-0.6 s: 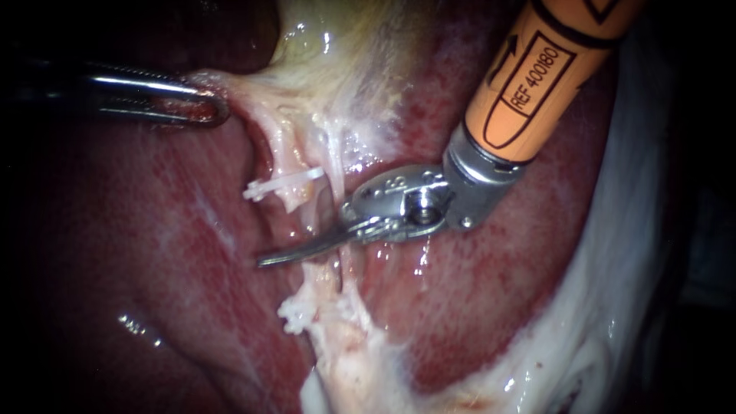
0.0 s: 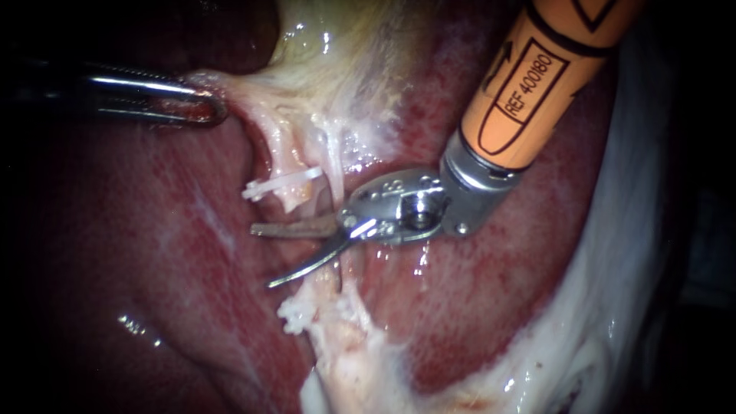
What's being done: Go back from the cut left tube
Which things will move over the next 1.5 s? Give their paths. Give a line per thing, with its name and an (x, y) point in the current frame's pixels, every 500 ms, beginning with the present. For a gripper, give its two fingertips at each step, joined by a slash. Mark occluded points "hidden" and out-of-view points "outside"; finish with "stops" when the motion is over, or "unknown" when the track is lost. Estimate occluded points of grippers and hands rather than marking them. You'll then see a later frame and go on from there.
gallbladder with clipped duct: (324, 78) (324, 78) (327, 79) (340, 85)
left gripper: (222, 103)/(224, 115) (222, 103)/(224, 115) (226, 108)/(228, 119) (244, 128)/(245, 139)
right gripper: (251, 230)/(268, 285) (339, 236)/(346, 304) (444, 214)/(447, 284) (455, 206)/(455, 275)

